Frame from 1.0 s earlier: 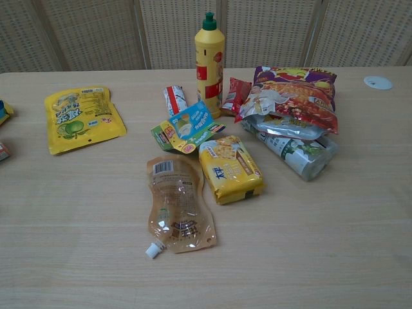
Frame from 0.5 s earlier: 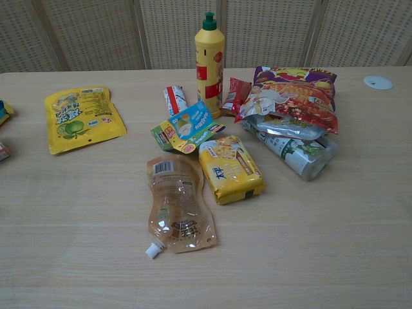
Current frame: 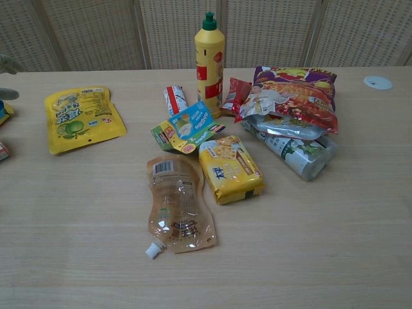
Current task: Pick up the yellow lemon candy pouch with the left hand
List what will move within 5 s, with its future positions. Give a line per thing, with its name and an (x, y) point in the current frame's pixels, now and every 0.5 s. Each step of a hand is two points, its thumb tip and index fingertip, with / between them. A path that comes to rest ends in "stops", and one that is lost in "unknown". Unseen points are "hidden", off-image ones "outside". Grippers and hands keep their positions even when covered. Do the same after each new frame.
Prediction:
yellow lemon candy pouch: (84, 120) (84, 120) (84, 120) (83, 121) (83, 121) (85, 121) (95, 123) stops
left robot hand: (18, 95)/(24, 70) (67, 95)/(65, 91) (86, 120)/(81, 116) (79, 135)/(71, 131) (74, 116)/(66, 113) (88, 127)/(81, 123) (126, 132)/(118, 130) (127, 104)/(123, 100) (103, 113)/(100, 106) (91, 129)/(86, 121) (101, 125)/(96, 115)

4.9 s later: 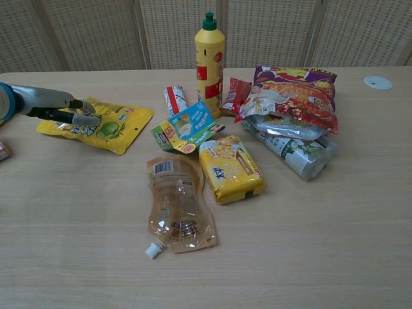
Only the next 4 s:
yellow lemon candy pouch: (97, 124) (100, 129) (99, 149) (99, 156) (99, 156) (101, 155) (86, 158) (64, 111) (25, 20)
left robot hand: (100, 121)/(95, 111) (106, 141)/(103, 131) (98, 144)/(108, 117) (81, 159)/(117, 116) (75, 170)/(121, 127) (80, 174)/(126, 130) (83, 169)/(102, 143) (71, 119)/(71, 93) outside

